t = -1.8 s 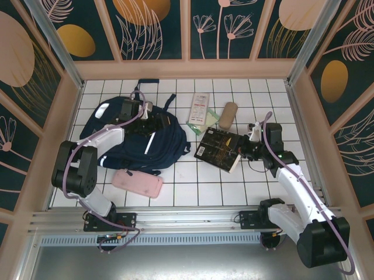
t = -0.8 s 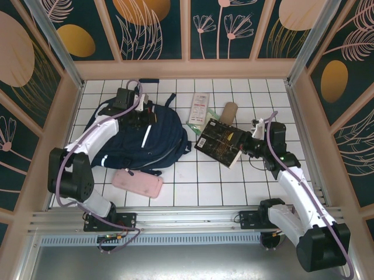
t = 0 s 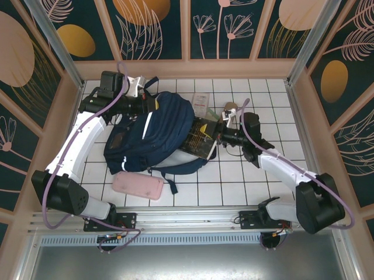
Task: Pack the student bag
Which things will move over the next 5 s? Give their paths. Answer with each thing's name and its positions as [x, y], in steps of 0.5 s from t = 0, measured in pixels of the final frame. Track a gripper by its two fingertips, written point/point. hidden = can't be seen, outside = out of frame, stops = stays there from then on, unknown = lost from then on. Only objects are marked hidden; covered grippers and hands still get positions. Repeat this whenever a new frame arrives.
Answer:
navy blue backpack: [157, 134] [159, 133] [155, 131] [156, 130] [153, 129] [143, 131] [141, 136] [141, 136] [143, 135] [153, 127] [159, 125]
tan glasses case: [228, 116] [228, 116] [228, 116] [228, 116] hidden [228, 116] [228, 116] [228, 116] [228, 115] [222, 107] [200, 121]
robot's left gripper: [157, 105]/[157, 105] [159, 103]/[160, 103] [157, 100]/[157, 100] [151, 98]/[151, 97] [142, 100]/[143, 99] [137, 105]/[137, 104] [133, 111]/[134, 111] [135, 111]/[135, 111] [142, 106]/[142, 106] [149, 93]/[150, 93] [162, 91]/[162, 91]
robot's right gripper: [201, 129]/[202, 131] [175, 122]/[176, 124] [153, 122]/[158, 128] [160, 117]/[171, 124] [184, 109]/[196, 114] [218, 104]/[236, 113] [220, 107]/[237, 115] [223, 112]/[236, 118] [228, 115]/[237, 119] [217, 106]/[225, 110] [192, 122]/[199, 124]

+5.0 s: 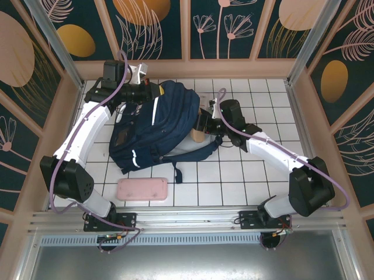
tan glasses case: [200, 121] [191, 129] [188, 129] [186, 129] hidden [186, 132] [186, 132] [186, 132] [186, 132] [186, 132] hidden
pink pencil case: [142, 189] [142, 189] [142, 189] [142, 189] [142, 189] [142, 189] [142, 189] [138, 187] [139, 187] [149, 177] [197, 134]
robot's right gripper: [192, 122]/[199, 124] [183, 126]/[191, 131] [179, 119]/[196, 127] [206, 127]/[222, 124] [172, 184]/[175, 162] [157, 192]/[156, 171] [155, 200]/[154, 179] [152, 198]/[152, 177] [152, 197]/[153, 179] [163, 191]/[166, 171] [203, 147]/[219, 136]

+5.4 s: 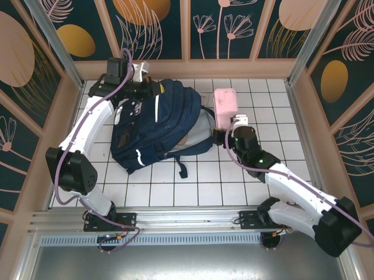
navy blue backpack: [161, 125] [164, 125] [164, 130] [163, 133] [162, 134] [161, 135] [146, 140] stops
tan glasses case: [185, 131] [188, 138] [184, 142] [181, 144] [179, 144] [178, 144] [164, 147] hidden hidden hidden hidden
pink pencil case: [226, 113] [188, 129] [182, 135] [178, 138] [176, 136] [174, 135] [160, 138] hidden hidden hidden hidden
robot's left gripper: [162, 90]/[163, 90] [168, 91]/[168, 90] [165, 99]/[165, 99] [164, 99]/[164, 99] [165, 97]/[165, 97] [159, 100]/[160, 100] [136, 109]/[137, 109] [141, 113]/[141, 113] [144, 114]/[144, 113] stops
robot's right gripper: [218, 129]/[237, 128] [193, 147]/[209, 138] [185, 154]/[196, 139] [164, 145]/[173, 129] [166, 147]/[179, 130] [185, 140]/[201, 127] [224, 108]/[234, 110] [210, 104]/[220, 109] [207, 99]/[214, 104] [205, 101]/[210, 105] [201, 100]/[205, 103]

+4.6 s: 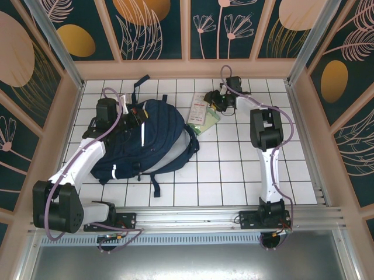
navy blue backpack: [144, 141] [144, 141] [144, 140] [143, 137] [150, 135] stops
tan glasses case: hidden hidden hidden hidden [170, 146] [170, 146] [170, 146] [170, 146] [170, 145] [171, 142] [173, 139]
white printed flat package: [198, 108] [196, 108] [199, 109] [207, 100] [198, 118] [187, 126] [188, 115] hidden hidden hidden hidden
robot's left gripper: [145, 114]/[146, 114] [145, 114]/[146, 114] [146, 112]/[146, 112] [145, 103]/[145, 103] [150, 102]/[150, 102] [150, 101]/[151, 101] [152, 101]/[152, 101] [151, 100]/[151, 100] [151, 99]/[151, 98] [147, 99]/[147, 99] [144, 98]/[144, 98]
robot's right gripper: [204, 100]/[210, 105] [201, 101]/[204, 103] [203, 103]/[203, 103] [214, 89]/[214, 89] [206, 108]/[206, 108] [197, 122]/[197, 122] [191, 117]/[191, 117] [165, 128]/[165, 129] [153, 124]/[159, 135] [163, 128]/[174, 136] [175, 123]/[186, 129]

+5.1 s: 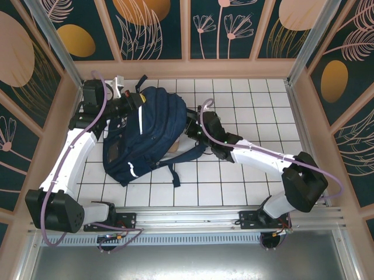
navy blue backpack: [149, 134] [137, 133] [133, 136] stops
green notepad: hidden [206, 124] [206, 124] [204, 126] [201, 131] [197, 136] [197, 138] [204, 136] [210, 133] [209, 129] [209, 125]
robot's left gripper: [143, 98]/[143, 98] [120, 97]/[121, 97] [133, 92]/[143, 90] [180, 127]/[187, 126] [184, 140]/[192, 137] [184, 141]/[192, 138] [185, 141]/[192, 139] [187, 141]/[193, 138] [180, 132]/[189, 127] [188, 133]/[195, 127] [195, 129]/[199, 124]
robot's right gripper: [176, 120]/[187, 126] [207, 104]/[220, 111] [206, 101]/[219, 106] [201, 110]/[213, 113] [203, 124]/[214, 129] [200, 127]/[209, 134] [200, 130]/[205, 137] [201, 135]/[203, 137] [214, 131]/[215, 131] [217, 121]/[217, 122] [217, 124]/[217, 124]

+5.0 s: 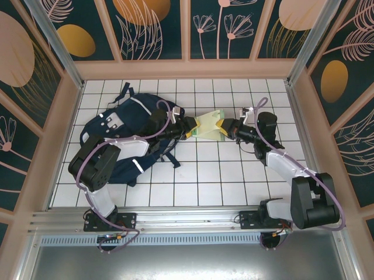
navy blue backpack: [131, 137] [131, 137] [131, 137] [131, 137] [131, 137] [131, 137] [131, 137] [145, 131] [160, 125] [168, 128] [166, 126]
green notepad: [209, 125] [208, 122] [206, 119] [209, 121] [212, 124] [215, 126] [216, 128] [227, 129] [239, 129] [240, 131] [220, 136]
robot's left gripper: [195, 129]/[199, 124] [195, 124]/[196, 122] [193, 119]/[194, 117] [192, 124]/[193, 122] [192, 126]/[193, 123] [138, 105]/[145, 93] [141, 114]/[146, 101] [143, 99]/[144, 94] [169, 91]/[169, 91] [184, 106]/[185, 106] [178, 93]/[178, 93]
robot's right gripper: [217, 124]/[217, 124] [219, 126]/[222, 130] [218, 121]/[224, 131] [218, 118]/[219, 124] [215, 123]/[215, 124] [224, 124]/[225, 125] [224, 125]/[225, 127] [223, 128]/[225, 129] [240, 127]/[242, 128] [249, 130]/[250, 132] [227, 137]/[228, 138]

